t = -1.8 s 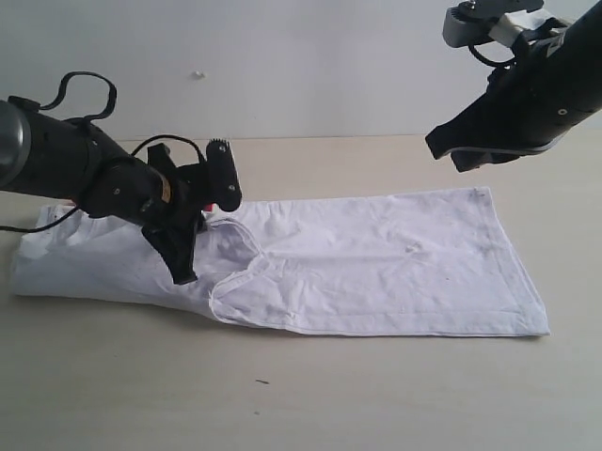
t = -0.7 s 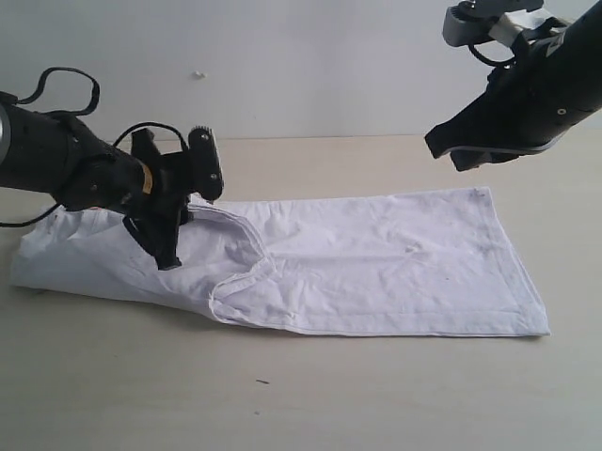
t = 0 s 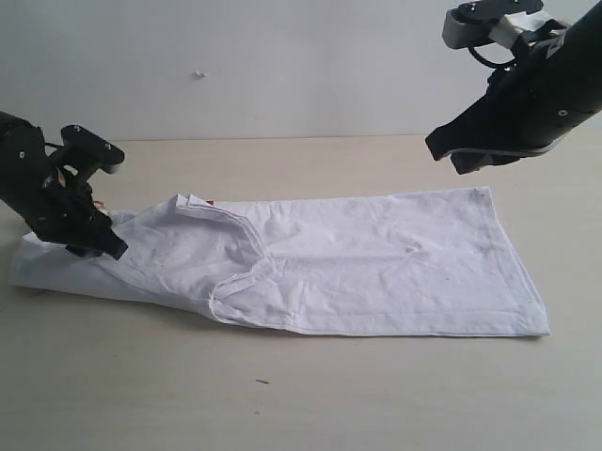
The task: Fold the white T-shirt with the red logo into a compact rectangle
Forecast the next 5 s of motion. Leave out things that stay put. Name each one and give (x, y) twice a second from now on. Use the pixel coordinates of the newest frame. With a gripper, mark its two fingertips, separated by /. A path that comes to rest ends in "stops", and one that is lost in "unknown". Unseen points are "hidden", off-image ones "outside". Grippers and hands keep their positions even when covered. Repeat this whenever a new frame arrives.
robot's left gripper: (79, 234)/(107, 251) (76, 242)/(96, 252) (63, 266)/(65, 267) (35, 294)/(37, 296) (33, 254)/(61, 271) (171, 259)/(172, 260) (163, 221)/(175, 231) (163, 190)/(177, 199) (227, 285)/(229, 286) (240, 259)/(245, 263) (226, 257)/(231, 260)

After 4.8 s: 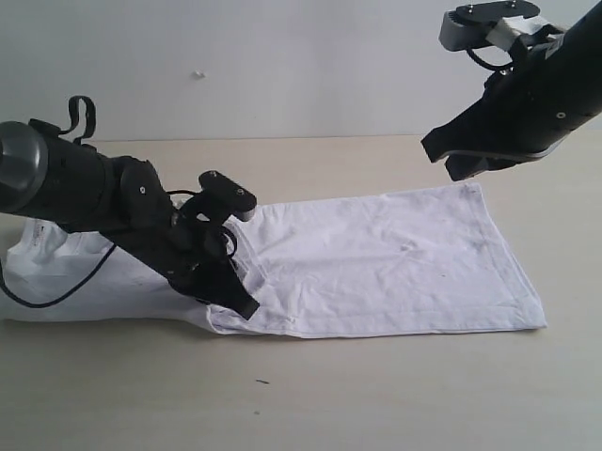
white T-shirt with red logo: (284, 268) (284, 268) (284, 268) (284, 268) (284, 268) (284, 268) (284, 267) (295, 256) (335, 250) (380, 267) (380, 267)
robot's left gripper: (234, 294)/(239, 298) (110, 205)/(139, 208) outside/(27, 227) (11, 257)/(50, 244) (3, 263)/(42, 253) (1, 264)/(40, 254) (22, 269)/(29, 267) (57, 178)/(64, 176) (288, 80)/(295, 79) (387, 156)/(435, 162) (251, 102)/(287, 107)
robot's right gripper: (450, 172)/(451, 172) (450, 172)/(451, 172) (450, 171)/(451, 171) (450, 171)/(451, 171) (451, 176)/(451, 176) (451, 176)/(452, 176) (451, 177)/(452, 177) (468, 160)/(468, 160) (599, 75)/(599, 75) (554, 88)/(557, 88) (484, 234)/(519, 236)

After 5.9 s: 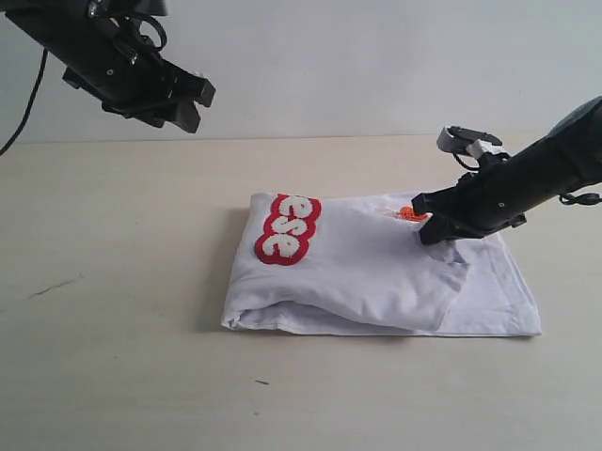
white T-shirt with red logo: (380, 267) (430, 247) (463, 237) (485, 236) (505, 237) (498, 242) (473, 250) (448, 258) (409, 268) (377, 276) (377, 276)
robot's left gripper: (164, 121)/(199, 127) (165, 119)/(200, 124) (174, 118)/(208, 124) (361, 244)/(361, 244) (375, 275)/(375, 276) (351, 202)/(352, 202) (272, 118)/(273, 119) (224, 44)/(225, 44) outside outside outside
robot's right gripper: (422, 240)/(423, 240) (452, 150)/(454, 149) (529, 121)/(531, 120) (529, 123)/(531, 123) (591, 125)/(593, 124) (597, 126)/outside (490, 184)/(490, 184) (352, 274)/(352, 274) (269, 153)/(269, 153) outside outside

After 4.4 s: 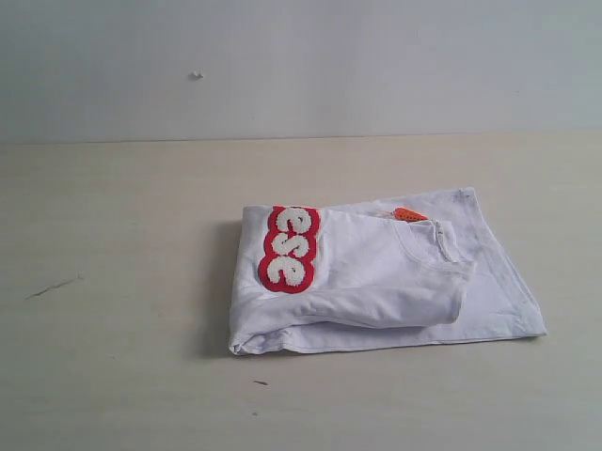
robot's right gripper: outside outside outside outside outside outside outside outside outside outside (576, 46)/outside

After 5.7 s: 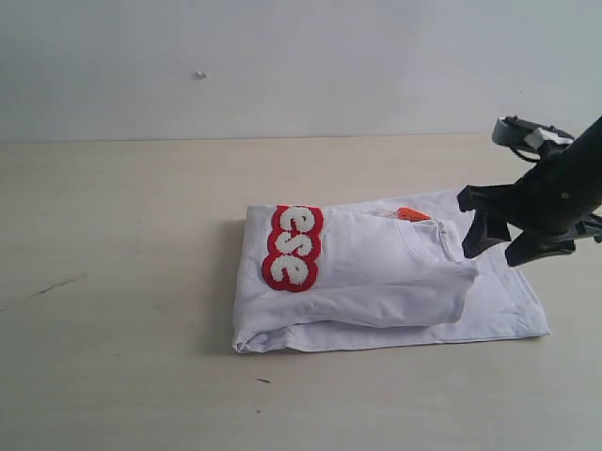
white T-shirt with red logo: (380, 275) (375, 275) (369, 274) (365, 273) (365, 273) (365, 273) (367, 272) (370, 270) (373, 268) (419, 257) (473, 246)
robot's right gripper: (463, 247)/(507, 257) (427, 257)/(465, 271) (434, 266)/(473, 278) (440, 270)/(443, 271) (433, 254)/(453, 260) (423, 267)/(452, 277) (426, 275)/(455, 287) (440, 280)/(443, 281) (448, 220)/(451, 221) (517, 159)/(522, 158) outside

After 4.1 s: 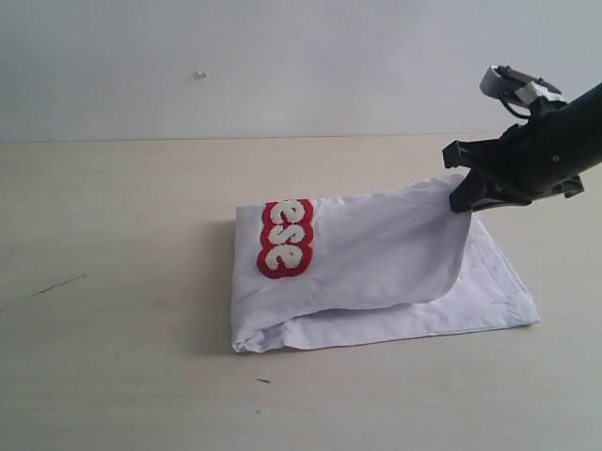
white T-shirt with red logo: (376, 266) (430, 255) (484, 244) (516, 242) (515, 252) (515, 252) (464, 256) (419, 260) (419, 260) (419, 261) (408, 257)
robot's right gripper: (453, 204)/(457, 205) (527, 140)/(532, 139) outside (596, 90)/outside (559, 124)/(581, 115) (455, 262)/(456, 262) (349, 267)/(349, 267) (307, 222)/(342, 214) (520, 219)/(565, 222) (540, 278)/(585, 292) (514, 234)/(519, 236)

